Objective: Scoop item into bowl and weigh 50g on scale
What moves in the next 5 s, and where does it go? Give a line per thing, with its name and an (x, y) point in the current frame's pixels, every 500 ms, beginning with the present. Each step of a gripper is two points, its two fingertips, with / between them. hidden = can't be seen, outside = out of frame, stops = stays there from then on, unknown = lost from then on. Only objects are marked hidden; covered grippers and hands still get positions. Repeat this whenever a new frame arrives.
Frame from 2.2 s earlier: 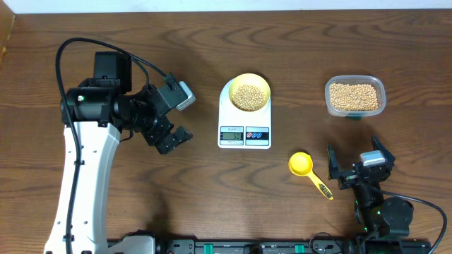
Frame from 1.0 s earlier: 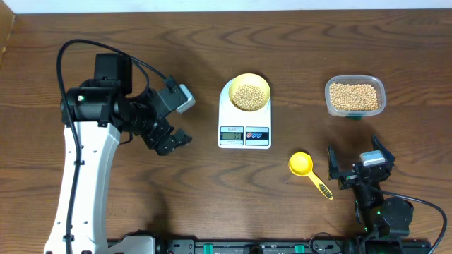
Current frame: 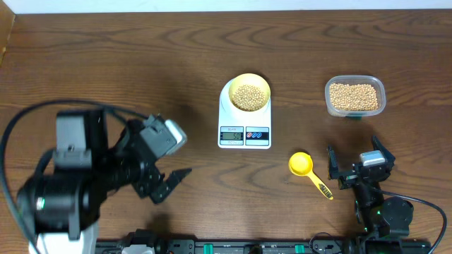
robot's left gripper: (162, 133)/(188, 170) (151, 176)/(183, 212) (146, 207)/(182, 244) (141, 227)/outside (138, 240)/outside (137, 251)/outside outside (137, 230)/outside (144, 159)/(184, 181) (147, 142)/(186, 160) (148, 138)/(186, 152)

